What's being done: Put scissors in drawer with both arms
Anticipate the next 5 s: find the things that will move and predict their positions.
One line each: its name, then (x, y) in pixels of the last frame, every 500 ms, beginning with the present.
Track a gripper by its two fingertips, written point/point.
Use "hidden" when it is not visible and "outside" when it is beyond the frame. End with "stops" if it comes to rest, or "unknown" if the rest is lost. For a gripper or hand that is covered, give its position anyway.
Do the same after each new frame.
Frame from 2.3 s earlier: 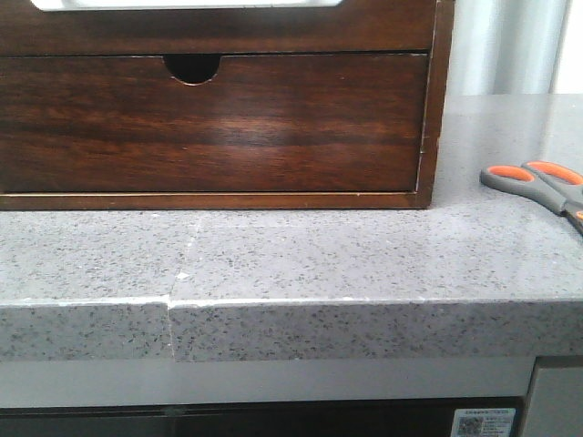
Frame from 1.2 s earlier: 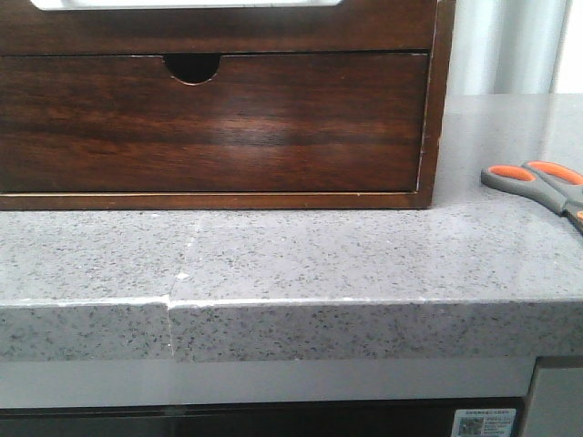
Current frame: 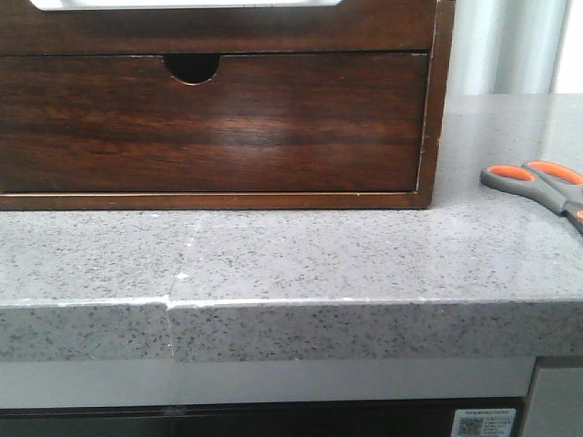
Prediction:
wooden drawer with white handle: (210, 20) (210, 20) (210, 20) (210, 20) (210, 20) (210, 20) (210, 20) (210, 20) (211, 21) (211, 21) (221, 27)
left gripper: outside outside outside outside outside outside outside (28, 13)/(33, 0) (54, 11)/(56, 0) (80, 9)/(78, 0) (20, 11)/(16, 0)

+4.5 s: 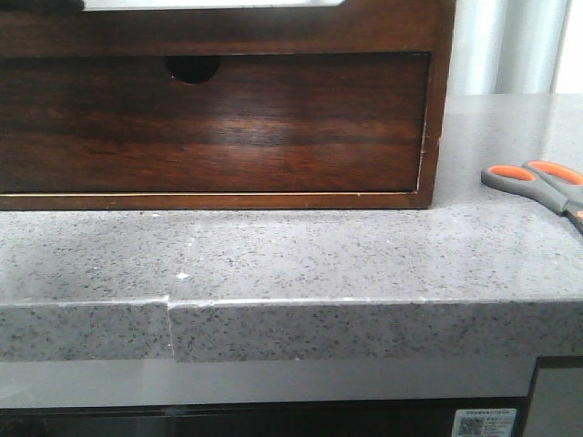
wooden drawer with white handle: (211, 21) (221, 27) (228, 31) stops
left gripper: (80, 9)/(78, 0) (18, 11)/(15, 0) (3, 13)/(1, 2) (22, 64)/(22, 44) outside outside outside outside outside outside outside
right gripper: outside outside outside outside outside (565, 178)/(581, 169) (563, 211)/(581, 198) (551, 222)/(581, 206) (555, 219)/(576, 207) outside outside

